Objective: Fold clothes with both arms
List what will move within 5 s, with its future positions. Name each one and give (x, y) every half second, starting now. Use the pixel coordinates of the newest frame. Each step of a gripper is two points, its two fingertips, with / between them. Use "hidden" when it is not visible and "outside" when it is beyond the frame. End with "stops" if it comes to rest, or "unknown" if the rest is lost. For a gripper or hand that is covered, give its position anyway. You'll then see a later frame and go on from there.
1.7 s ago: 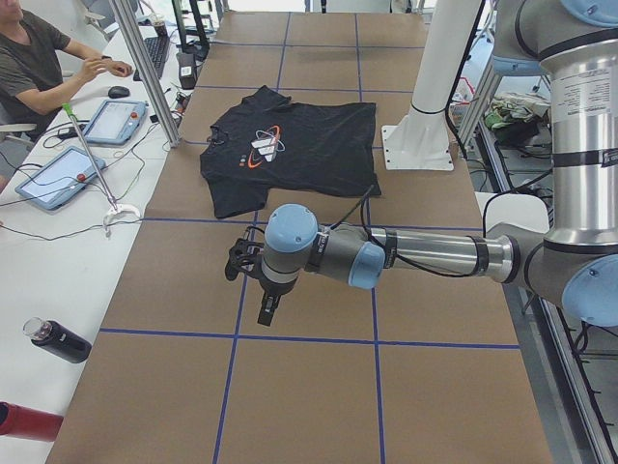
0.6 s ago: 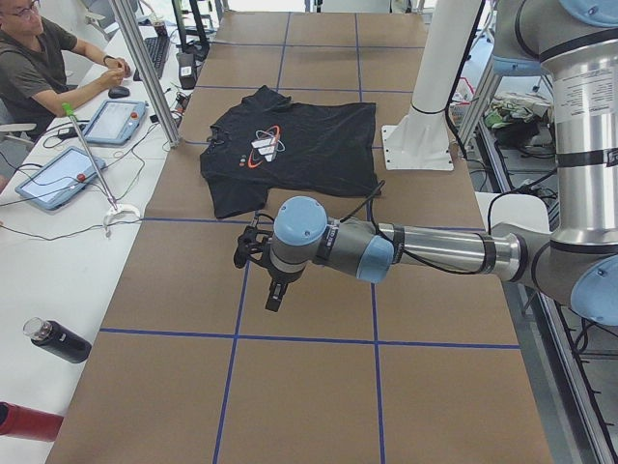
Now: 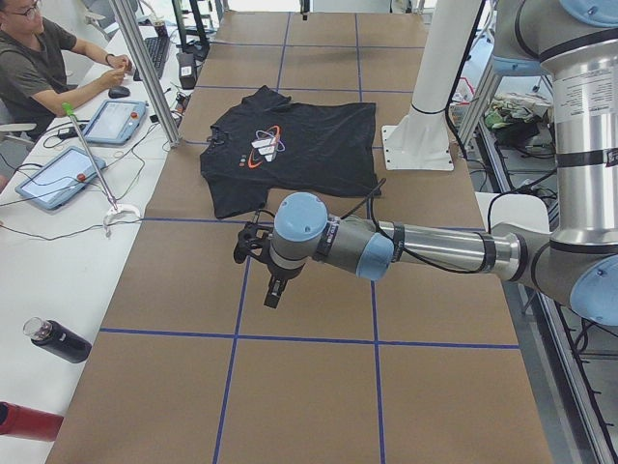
robot's left gripper: (271, 298)/(284, 266) (271, 298)/(283, 265) (271, 297)/(284, 265) (271, 296)/(284, 263) (271, 294)/(283, 261) (270, 292)/(283, 260) (270, 291)/(283, 259) (270, 289)/(283, 257) (272, 283)/(285, 251) (272, 279)/(286, 248) (267, 275)/(281, 244)
robot's right gripper: (298, 24)/(296, 18) (270, 49)/(272, 42) (263, 71)/(267, 65) (263, 81)/(267, 74) (265, 87)/(267, 79) (264, 88)/(266, 80) (264, 87)/(265, 84) (263, 84)/(263, 84) (263, 90)/(263, 90) (257, 107)/(257, 107) (255, 113)/(256, 112)

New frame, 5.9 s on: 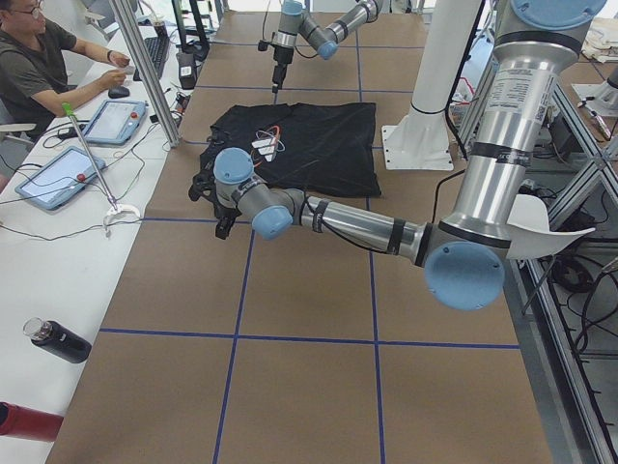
robot's left gripper: (226, 234)/(239, 209) (213, 232)/(227, 212) (214, 226)/(224, 210) (216, 220)/(222, 208) (216, 218)/(221, 210) (216, 218)/(219, 212) (223, 197)/(223, 197) (237, 154)/(237, 153) (237, 141)/(237, 141) (235, 142)/(235, 141) (239, 138)/(239, 138)
robot's right gripper: (275, 93)/(279, 89) (286, 83)/(290, 81) (288, 86)/(292, 83) stops

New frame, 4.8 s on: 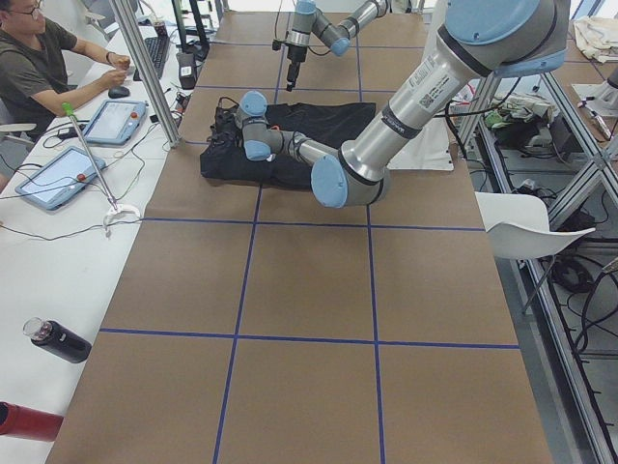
robot's left gripper: (236, 139)/(236, 139) (242, 139)/(242, 134) (262, 140)/(264, 119) (276, 144)/(277, 121) (276, 148)/(277, 125) (276, 148)/(277, 126) (275, 150)/(276, 127) (275, 152)/(275, 130) (275, 153)/(274, 130) (290, 160)/(284, 137) (341, 177)/(332, 157)
robot's right gripper: (290, 90)/(293, 87) (289, 89)/(293, 86) (294, 93)/(303, 90) (326, 98)/(337, 93) (358, 102)/(369, 96) (367, 104)/(377, 98) (370, 105)/(378, 100) (372, 105)/(377, 102) (376, 103)/(376, 103) (378, 92)/(378, 92) (379, 90)/(380, 90)

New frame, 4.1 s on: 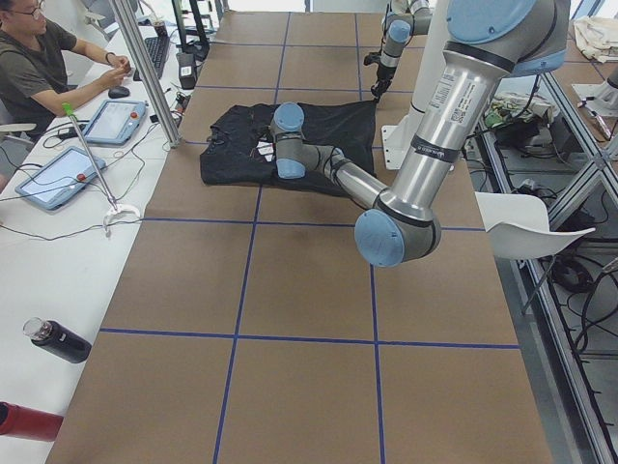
black printed T-shirt: (294, 147) (296, 146) (297, 146) (297, 146) (297, 146) (297, 146) (297, 145) (301, 144) (307, 141) (314, 138) (314, 137)
robot's left gripper: (275, 153)/(273, 130) (299, 163)/(292, 141) (352, 180)/(343, 161) (382, 193)/(373, 177) (386, 193)/(377, 179) (385, 194)/(378, 181) (383, 193)/(379, 185) (378, 180)/(378, 180) (388, 159)/(388, 159) (408, 145)/(407, 145) (403, 143)/(403, 143)
robot's right gripper: (376, 101)/(376, 101) (379, 91)/(379, 91) (379, 90)/(380, 90) (380, 90)/(380, 90) (380, 91)/(380, 90) (380, 91)/(380, 91) (380, 91)/(380, 91) (380, 91)/(380, 91) (380, 86)/(380, 86) (385, 75)/(385, 75) (385, 67)/(385, 67)

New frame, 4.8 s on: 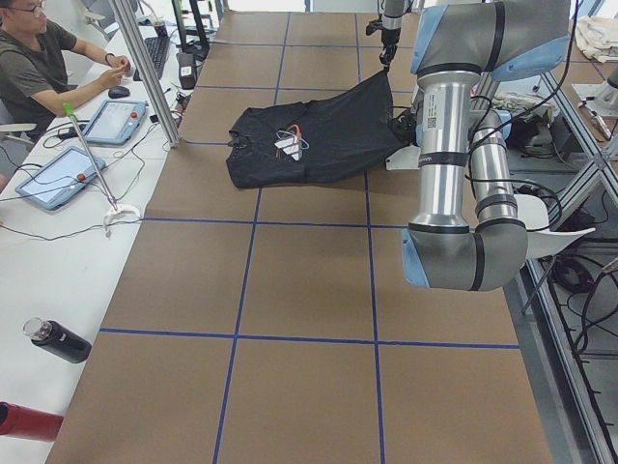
black printed T-shirt: (318, 136) (309, 137) (300, 139) (292, 139) (286, 138) (280, 141) (276, 143) (273, 145) (270, 147) stops
robot's left gripper: (408, 144)/(408, 144) (387, 133)/(386, 133) (346, 133)/(346, 133) (304, 147)/(304, 147) (275, 169)/(275, 169) (255, 178)/(255, 178) (247, 188)/(247, 188) (244, 186)/(244, 186) (239, 188)/(239, 187) (237, 192)/(235, 190) (237, 198)/(231, 190)
robot's right gripper: (387, 69)/(387, 69) (379, 66)/(379, 66) (351, 67)/(351, 67) (315, 66)/(315, 66) (293, 71)/(293, 71) (277, 80)/(277, 80) (265, 90)/(265, 89) (255, 93)/(255, 93) (250, 95)/(250, 95) (249, 96)/(249, 96) (240, 99)/(249, 95)

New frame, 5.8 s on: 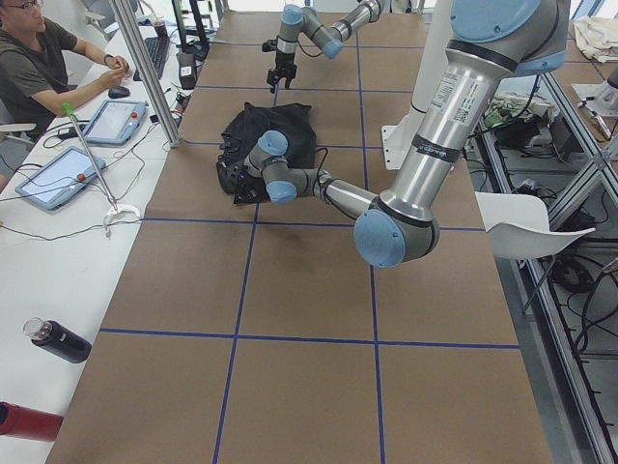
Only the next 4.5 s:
robot's right gripper: (275, 93)/(287, 89) (289, 102)/(302, 98) (305, 104)/(317, 100) (310, 109)/(321, 105) (312, 110)/(317, 107) (307, 105)/(307, 105) (316, 93)/(316, 93) (345, 85)/(345, 85) (328, 91)/(328, 91) (304, 98)/(309, 97)

